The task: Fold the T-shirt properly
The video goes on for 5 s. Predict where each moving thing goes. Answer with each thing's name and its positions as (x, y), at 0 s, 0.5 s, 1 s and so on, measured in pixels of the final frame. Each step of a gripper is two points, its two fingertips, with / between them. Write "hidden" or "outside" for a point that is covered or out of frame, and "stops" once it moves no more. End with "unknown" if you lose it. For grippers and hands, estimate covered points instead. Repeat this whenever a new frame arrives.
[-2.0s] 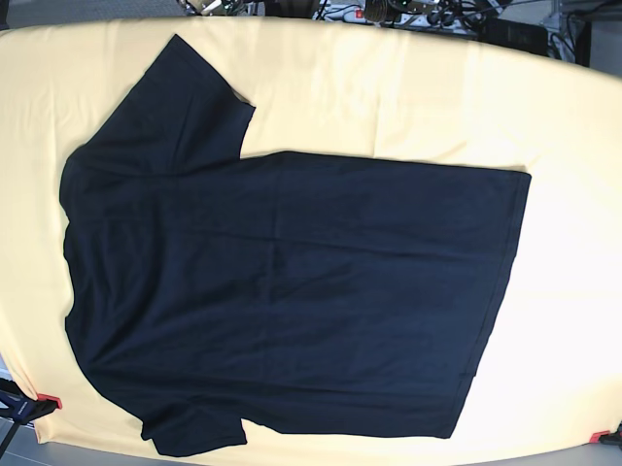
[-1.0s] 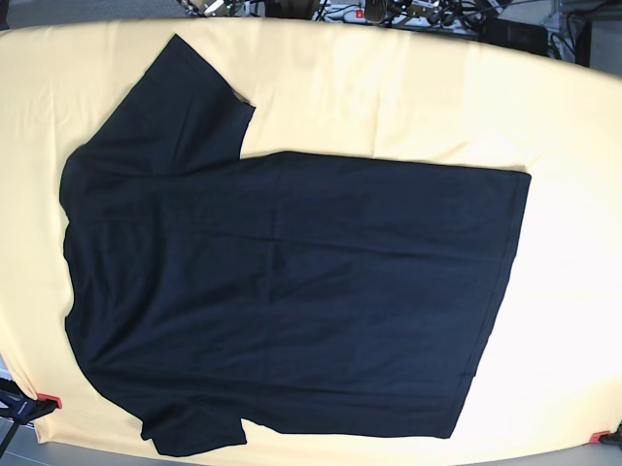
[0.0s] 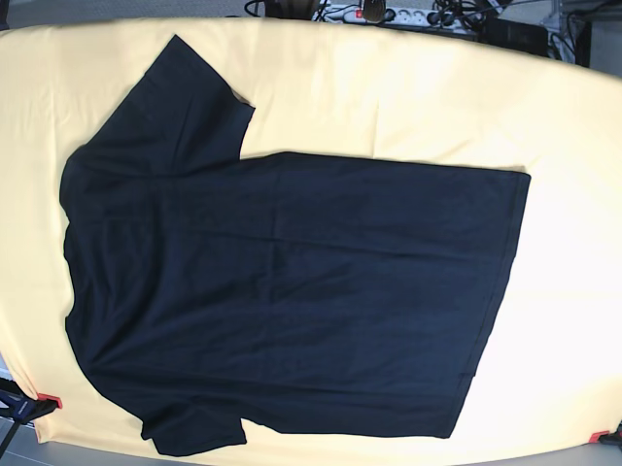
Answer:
robot's left gripper: outside (448, 4)/(447, 3) (475, 81)/(474, 80) (500, 157)/(500, 156) (518, 200)/(511, 167) (496, 199)/(496, 167) (492, 208)/(492, 188) (488, 205)/(488, 202) stops
robot's right gripper: outside outside (162, 44)/(160, 45) (178, 121)/(176, 122) (183, 116)/(181, 117) (183, 114)/(182, 115) (183, 114)/(181, 115) (182, 113)/(181, 114) (179, 105)/(178, 106) (114, 143)/(92, 158) (113, 144)/(86, 165)

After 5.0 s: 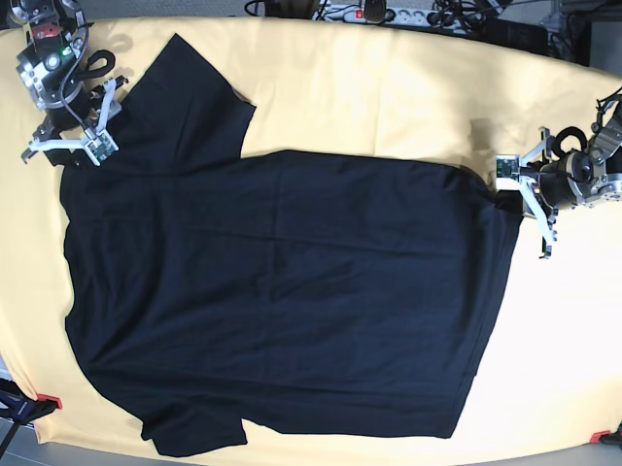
dark navy T-shirt: (273, 275) (271, 275) (270, 275) (266, 260) (259, 235) (254, 210) (253, 197) (250, 208) (246, 227) (251, 237) (254, 244)
robot's left gripper: (485, 208)/(485, 205) (485, 208)/(485, 205) (484, 207)/(484, 205) (484, 177)/(484, 175) (490, 139)/(491, 137) (488, 108)/(489, 105) (492, 68)/(493, 66) (490, 134)/(490, 131) (471, 212)/(471, 210) (476, 242)/(476, 240) (467, 232)/(467, 230)
robot's right gripper: (113, 144)/(86, 165) (99, 158)/(97, 159) (96, 171)/(95, 172) (82, 153)/(80, 155) (73, 110)/(72, 112) (46, 64)/(45, 65) (42, 48)/(41, 49) (55, 116)/(53, 117) (51, 171)/(50, 172) (79, 188)/(77, 189) (61, 227)/(59, 228)

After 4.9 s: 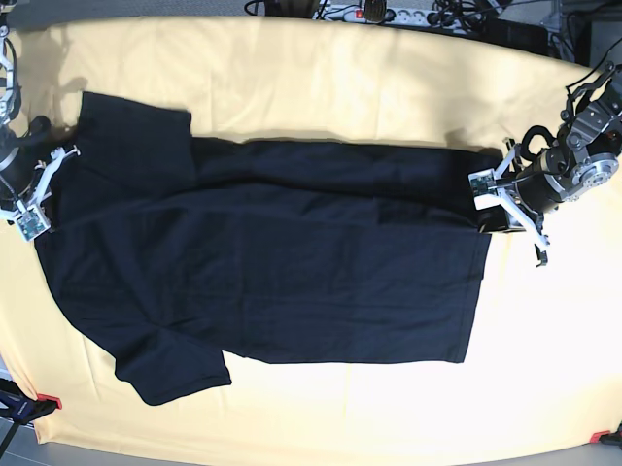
robot's left gripper: (468, 233)/(468, 231) (467, 231)/(467, 228) (470, 241)/(470, 239) (479, 256)/(478, 253) (498, 281)/(480, 242) (460, 194)/(461, 146) (476, 178)/(479, 136) (475, 202)/(473, 161) (478, 229)/(474, 188) (481, 246)/(475, 205) (472, 215)/(471, 172)
robot's right gripper: (58, 229)/(57, 230) (86, 243)/(84, 244) (70, 253)/(68, 254) (61, 257)/(59, 258) (50, 255)/(16, 265) (106, 205)/(76, 226) (123, 147)/(95, 170) stops

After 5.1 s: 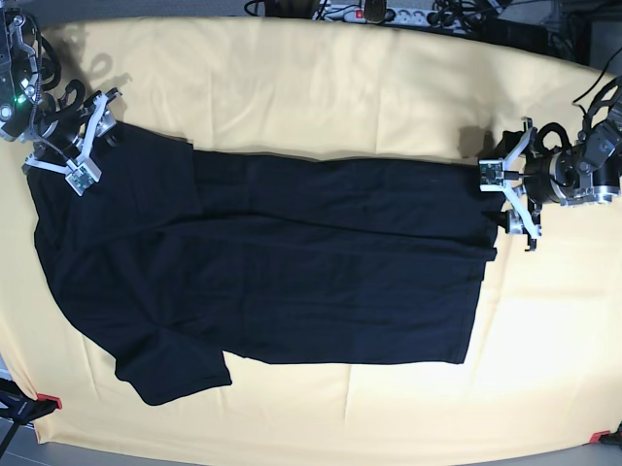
dark navy T-shirt: (254, 251) (253, 252) (252, 253) (251, 254) (249, 262) (250, 257) (245, 239) (242, 207) (244, 176) (246, 160) (251, 151)
robot's left gripper: (472, 214)/(471, 172) (473, 207)/(472, 204) (474, 207)/(473, 204) (473, 206)/(472, 204) (473, 218)/(473, 215) (469, 204)/(469, 201) (487, 179)/(487, 176) (491, 143)/(491, 139) (496, 100)/(497, 97) (497, 53)/(498, 50) (508, 83)/(513, 47)
robot's right gripper: (124, 143)/(96, 165) (123, 144)/(95, 165) (85, 151)/(59, 177) (90, 150)/(69, 169) (73, 173)/(70, 175) (74, 178)/(72, 181) (68, 148)/(65, 151) (60, 107)/(58, 110) (62, 68)/(59, 71) (61, 61)/(59, 63) (71, 49)/(46, 75)

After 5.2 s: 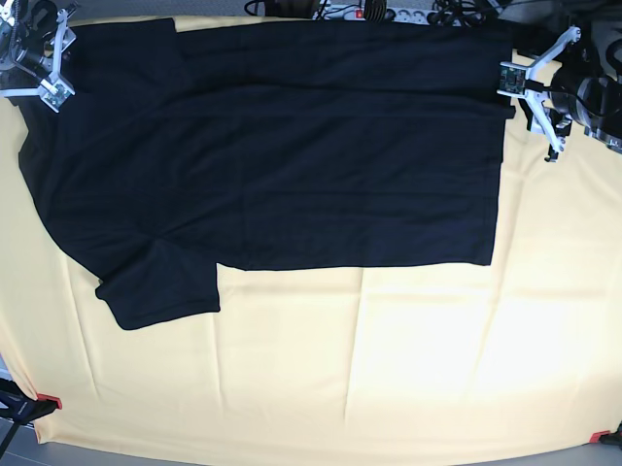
dark navy T-shirt: (254, 148) (254, 148) (254, 148) (254, 148) (254, 148) (254, 150) (256, 154) (257, 158) stops
robot's left gripper: (508, 85)/(512, 49) (531, 238)/(513, 208) (527, 269)/(501, 265) (501, 260)/(481, 260) (467, 252)/(447, 249) (455, 251)/(454, 251) (450, 275)/(449, 274) (447, 270)/(446, 269) (448, 265)/(447, 265) (448, 266)/(448, 266) (449, 271)/(448, 271)
robot's right gripper: (69, 55)/(44, 80) (56, 120)/(25, 142) (56, 127)/(25, 148) (57, 129)/(26, 150) (57, 129)/(25, 150) (57, 135)/(25, 156) (56, 139)/(24, 159) (58, 203)/(25, 215) (64, 264)/(41, 258) (80, 258)/(66, 253) (79, 259)/(78, 258)

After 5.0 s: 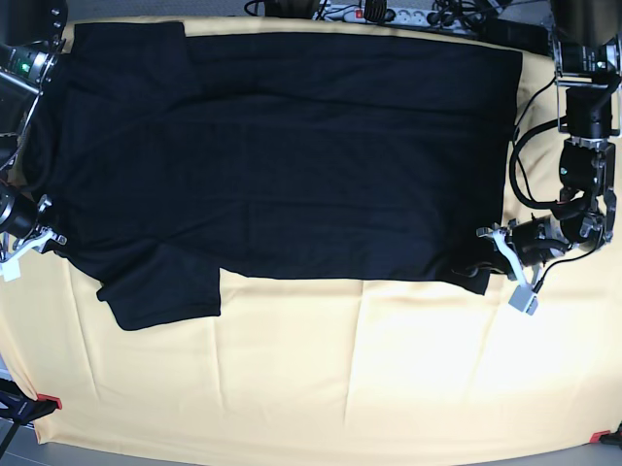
dark navy T-shirt: (259, 159) (265, 174) (267, 184) (265, 186) (262, 183) (261, 182) (261, 183) (262, 182) (262, 180) (260, 176) (256, 169)
robot's left gripper: (449, 271)/(448, 271) (463, 303)/(463, 303) (469, 314)/(468, 313) (471, 300)/(470, 299) (481, 269)/(480, 268) (481, 254)/(480, 254) (487, 292)/(486, 291) (496, 266)/(495, 266) (488, 264)/(488, 263) (475, 254)/(475, 253) (479, 230)/(478, 229)
robot's right gripper: (79, 259)/(78, 258) (69, 286)/(67, 285) (68, 317)/(66, 317) (67, 310)/(65, 310) (57, 267)/(55, 267) (49, 274)/(47, 275) (64, 287)/(62, 288) (71, 280)/(68, 280) (47, 282)/(45, 283) (47, 272)/(45, 273) (41, 260)/(39, 261)

